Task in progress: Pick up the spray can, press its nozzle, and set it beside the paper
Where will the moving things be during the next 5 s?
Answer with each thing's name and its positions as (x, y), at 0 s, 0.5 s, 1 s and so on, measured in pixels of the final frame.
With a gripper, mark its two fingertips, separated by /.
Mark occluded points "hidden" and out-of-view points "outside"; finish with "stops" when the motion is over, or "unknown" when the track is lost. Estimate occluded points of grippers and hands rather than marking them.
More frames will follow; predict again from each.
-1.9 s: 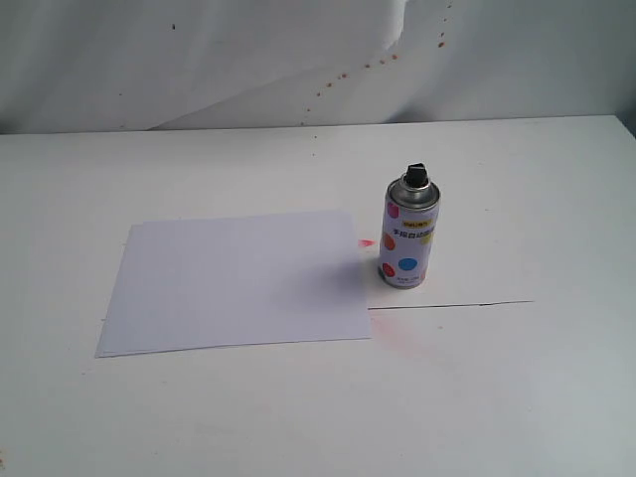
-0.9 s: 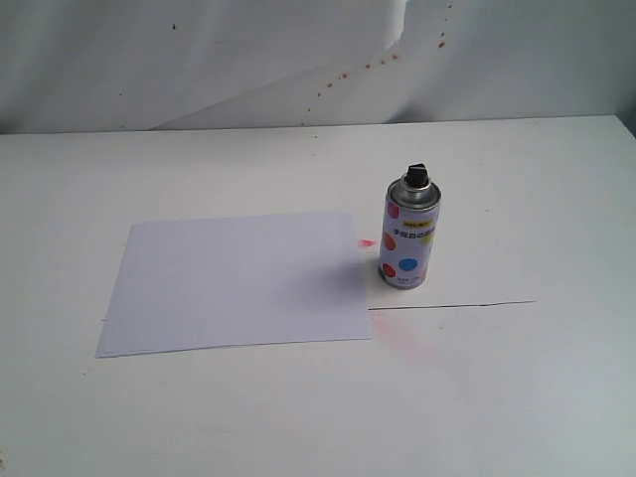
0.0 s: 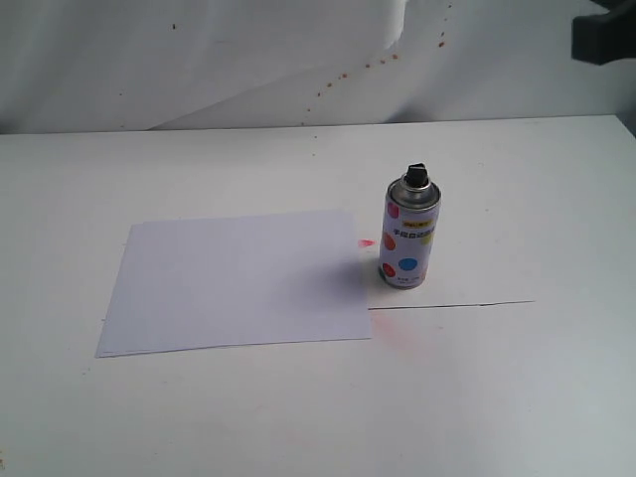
right gripper: (574, 40)/(602, 0) (543, 87)/(574, 22) (534, 144)/(564, 84) (529, 157)/(556, 97) (509, 217)/(535, 162) (489, 276)/(514, 227) (479, 295)/(500, 251) (464, 269)/(529, 242) (451, 254)/(532, 227) (435, 268)/(516, 238) (417, 268)/(490, 240)

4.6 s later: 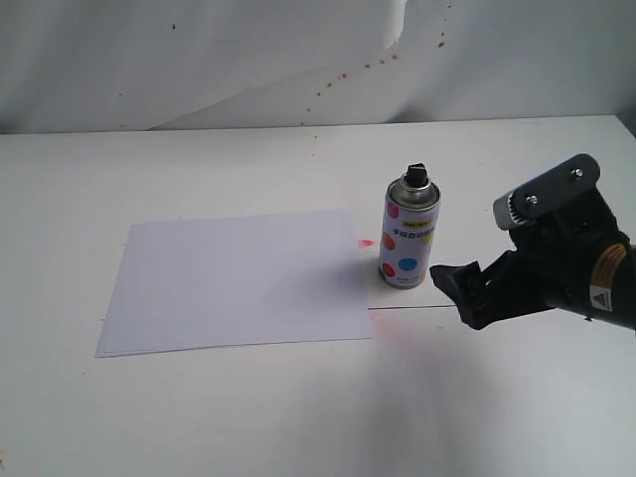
right gripper: (432, 271)/(513, 241) (413, 267)/(485, 240) (404, 260)/(466, 234) (418, 236)/(470, 209) (399, 262)/(439, 229) (399, 253)/(435, 217) (386, 251)/(426, 215) (374, 250)/(418, 214) (366, 246)/(412, 213) (363, 241)/(410, 211) (364, 241)/(411, 208)

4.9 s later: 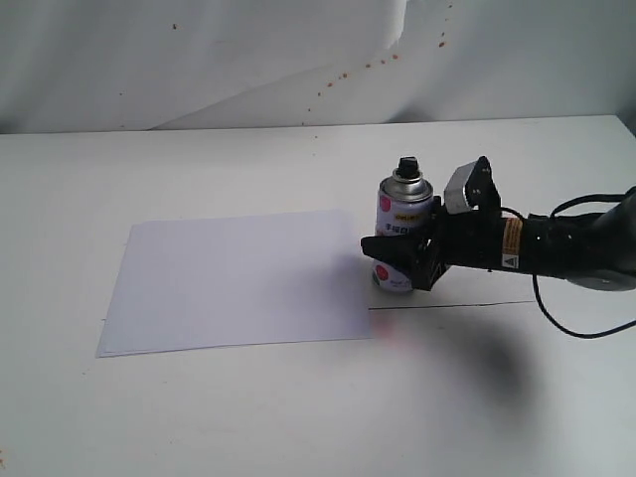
spray can with colorful dots: (401, 228) (409, 208) (391, 209) (350, 210) (327, 206) (320, 209) (321, 208) (321, 208) (337, 239) (344, 253) (347, 254)
right gripper: (363, 244)/(409, 212) (367, 227)/(416, 195) (348, 230)/(397, 191) (315, 235)/(360, 186) (299, 232)/(339, 181) (295, 234)/(332, 183) (294, 234)/(333, 183) (294, 234)/(333, 183) (319, 266)/(340, 212) (329, 280)/(345, 224) (329, 281)/(349, 226)

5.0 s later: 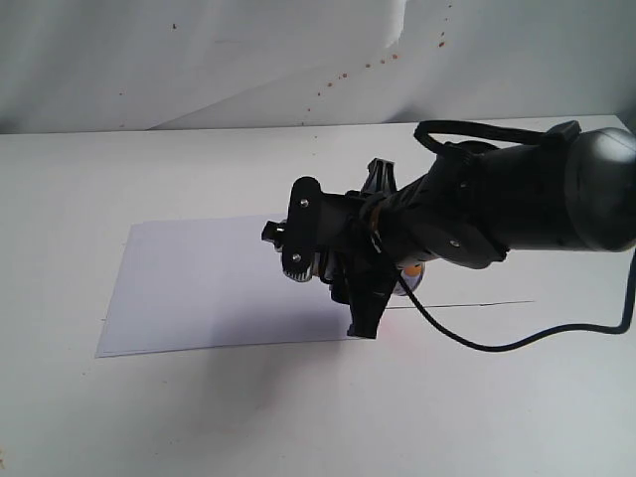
spray can with colorful dots: (347, 254) (330, 210) (323, 222) (331, 246) (324, 250) (317, 253) (315, 258) (313, 260) (313, 260) (313, 260) (309, 249)
right gripper: (329, 281)/(349, 226) (309, 242)/(330, 186) (298, 250)/(320, 203) (310, 273)/(328, 229) (303, 278)/(321, 232) (296, 282)/(315, 235) (291, 285)/(313, 238) (287, 286)/(311, 240) (287, 286)/(311, 240) (286, 286)/(311, 240) (287, 277)/(307, 229)
left gripper: outside outside outside outside outside outside outside outside outside (43, 144)/(42, 137) (109, 138)/(109, 131)

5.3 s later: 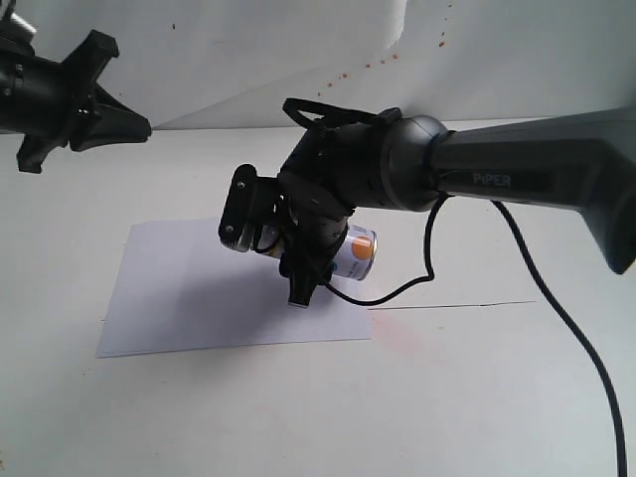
spray can with colorful dots: (307, 241) (311, 249) (305, 245) (304, 237) (304, 237) (304, 238) (305, 239) (307, 240) (308, 238) (309, 233) (310, 228)
right gripper: (287, 270)/(305, 222) (295, 280)/(308, 230) (290, 277)/(302, 226) (288, 269)/(302, 218) (287, 269)/(302, 218) (287, 269)/(302, 218) (288, 270)/(303, 218) (289, 271)/(304, 219) (289, 267)/(307, 217) (286, 260)/(310, 212) (284, 253)/(313, 207)
left gripper: (149, 134)/(149, 126) (192, 179)/(192, 170) (196, 184)/(197, 175) (201, 195)/(202, 187) (216, 215)/(218, 207) (226, 215)/(228, 208) (235, 218)/(236, 211) (239, 222)/(240, 215) outside outside outside

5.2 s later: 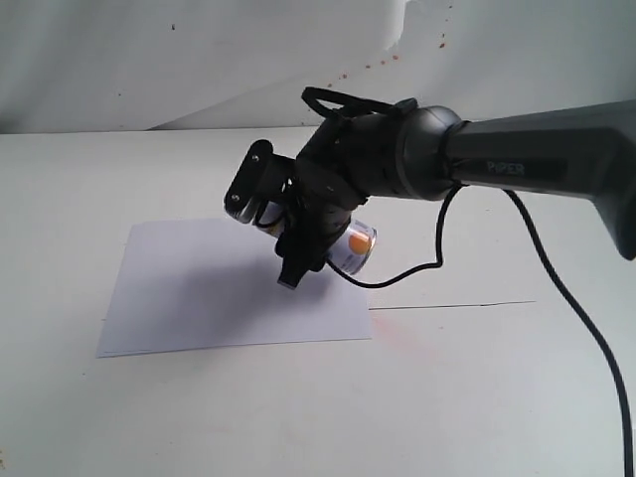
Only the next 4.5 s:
spray can with colorful dots: (310, 227) (290, 193) (308, 78) (351, 58) (409, 81) (449, 116) (415, 182) (396, 190) stops
right gripper: (283, 250)/(314, 205) (255, 208)/(302, 173) (271, 85)/(328, 62) (299, 74)/(365, 55) (359, 91)/(427, 81) (401, 120)/(471, 116) (375, 182)/(441, 178) (360, 189)/(423, 184) (357, 185)/(422, 182) (353, 179)/(424, 176)

